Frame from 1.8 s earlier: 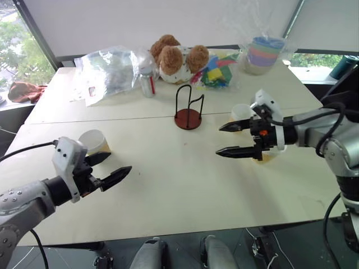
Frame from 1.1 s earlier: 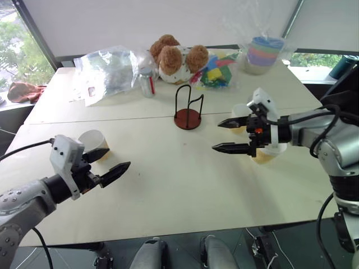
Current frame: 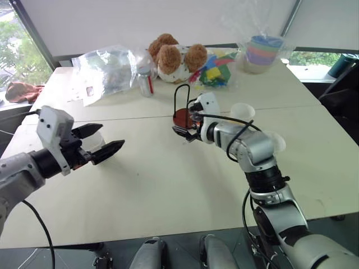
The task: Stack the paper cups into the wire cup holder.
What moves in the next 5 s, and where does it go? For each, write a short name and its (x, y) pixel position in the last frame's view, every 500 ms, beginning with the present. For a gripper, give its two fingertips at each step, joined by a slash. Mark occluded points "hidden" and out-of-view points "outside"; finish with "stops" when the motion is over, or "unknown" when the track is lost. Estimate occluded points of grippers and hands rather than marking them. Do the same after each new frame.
wire cup holder with wooden base: (188, 110) (182, 109) (173, 110) (175, 128) (177, 145) (178, 152) stops
yellow and white paper cup: (266, 147) (266, 147) (266, 147) (266, 147) (266, 147) (266, 147) (266, 147) (264, 147) (264, 116) (225, 98) (190, 115)
left gripper: (103, 125)/(125, 140) (107, 123)/(129, 139) (111, 124)/(134, 140) (118, 131)/(138, 149) (125, 138)/(143, 159) (135, 138)/(151, 159) (140, 135)/(155, 157) (140, 136)/(156, 157) (134, 137)/(149, 158) (127, 139)/(143, 159) (126, 140)/(142, 159)
right gripper: (181, 113)/(172, 127) (176, 108)/(170, 116) (169, 107)/(166, 110) (181, 123)/(178, 134) (193, 140)/(191, 157) (232, 133)/(230, 155) (260, 132)/(259, 154) (262, 142)/(259, 155) (263, 118)/(259, 124) (228, 102)/(224, 110) (194, 117)/(191, 128)

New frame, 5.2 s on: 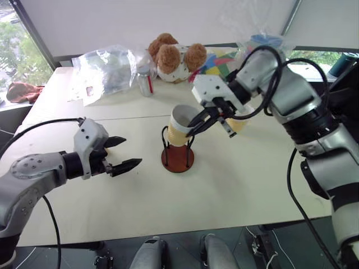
yellow and white paper cup: (183, 126) (179, 127) (178, 139) (178, 146) stops
yellow and white paper cup: (241, 118) (241, 118) (241, 118) (241, 118) (240, 117) (235, 108) (213, 82) (182, 110) (178, 127) (178, 136) (178, 144)
left gripper: (127, 140)/(142, 159) (130, 140)/(146, 160) (130, 135)/(147, 155) (135, 124)/(150, 148) (141, 126)/(155, 151) (137, 131)/(152, 153) (129, 135)/(143, 157) (132, 136)/(146, 158) (128, 134)/(143, 156) (116, 126)/(132, 150) (103, 119)/(120, 143)
right gripper: (187, 127)/(186, 137) (183, 128)/(182, 138) (200, 98)/(202, 120) (232, 94)/(233, 117) (235, 109)/(235, 127) (234, 110)/(231, 116) (219, 83)/(216, 93) (191, 108)/(188, 121) (186, 112)/(186, 128) (185, 90)/(189, 113) (183, 67)/(192, 99)

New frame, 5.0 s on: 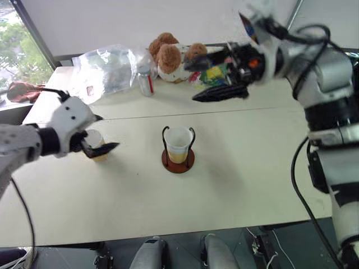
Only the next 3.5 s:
yellow and white paper cup: (93, 146) (92, 146) (91, 147) (87, 137) (130, 110) (174, 111) (177, 117) (176, 121)
left gripper: (103, 119)/(120, 143) (89, 130)/(100, 149) (88, 145)/(91, 159) (86, 142)/(90, 148) (126, 114)/(129, 119) (167, 113)/(170, 121) (170, 118)/(172, 126) (169, 120)/(171, 129)
right gripper: (183, 67)/(192, 99) (198, 96)/(200, 120) (203, 112)/(201, 134) (206, 115)/(202, 137) (223, 115)/(217, 136) (231, 120)/(224, 141) (232, 118)/(223, 138) (231, 117)/(222, 137)

